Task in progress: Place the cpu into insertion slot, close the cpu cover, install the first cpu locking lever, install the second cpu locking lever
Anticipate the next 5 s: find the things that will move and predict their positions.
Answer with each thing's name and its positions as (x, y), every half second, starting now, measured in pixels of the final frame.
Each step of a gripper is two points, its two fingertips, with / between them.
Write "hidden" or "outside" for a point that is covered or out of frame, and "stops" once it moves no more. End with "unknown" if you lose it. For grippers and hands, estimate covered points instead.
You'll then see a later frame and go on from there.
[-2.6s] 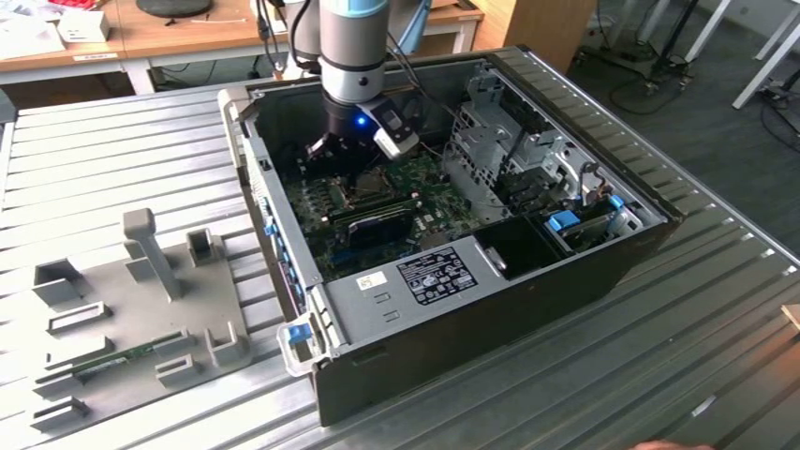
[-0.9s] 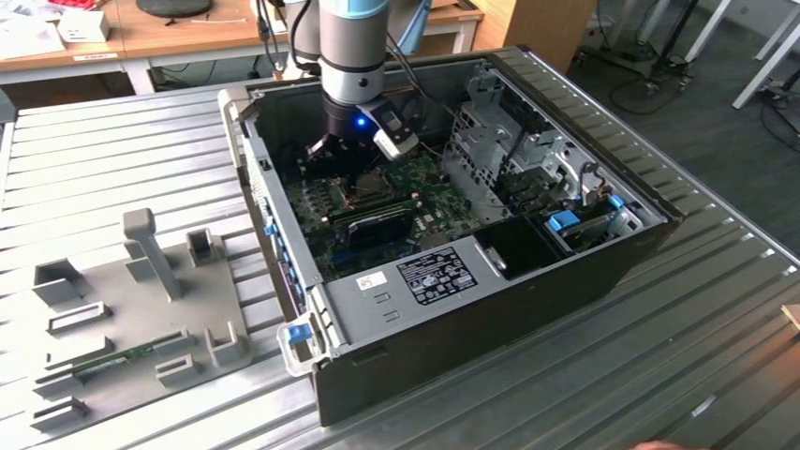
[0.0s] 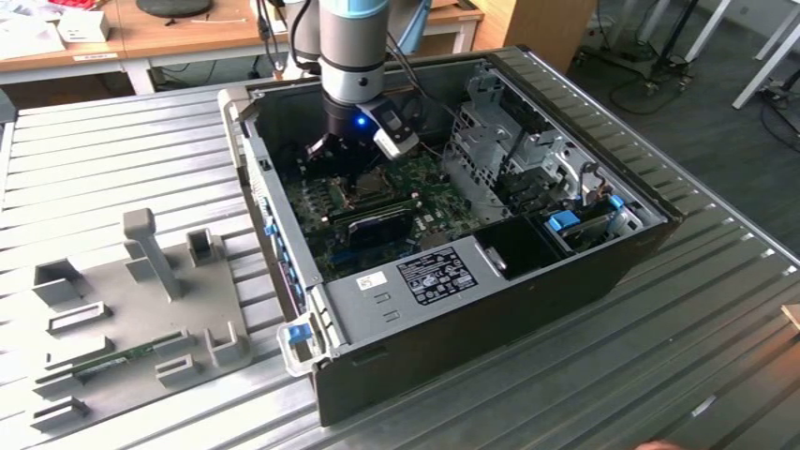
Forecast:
gripper: (351, 188)/(351, 188) (351, 186)/(351, 186) (351, 182)/(351, 182) (352, 177)/(351, 177) (352, 174)/(352, 174) (352, 174)/(352, 174) (355, 173)/(355, 173) (358, 172)/(358, 172) (360, 172)/(360, 172) stops

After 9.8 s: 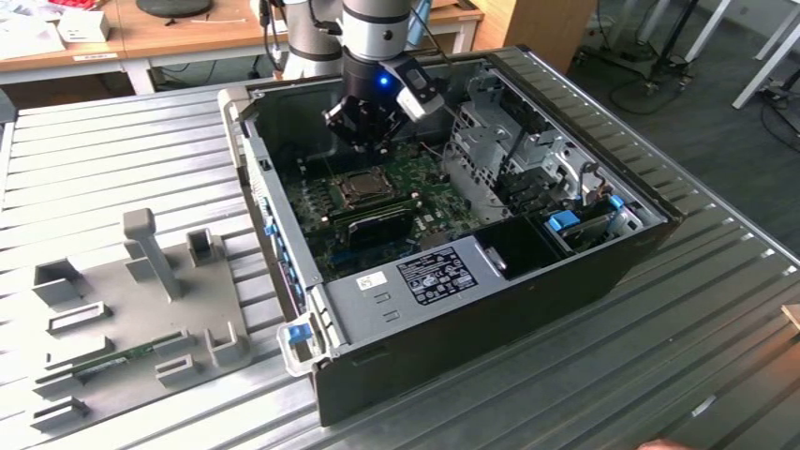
gripper: (368, 160)/(367, 160) (365, 161)/(365, 161) (357, 163)/(357, 163) (349, 166)/(348, 166) (340, 168)/(340, 168) (336, 169)/(336, 169) stops

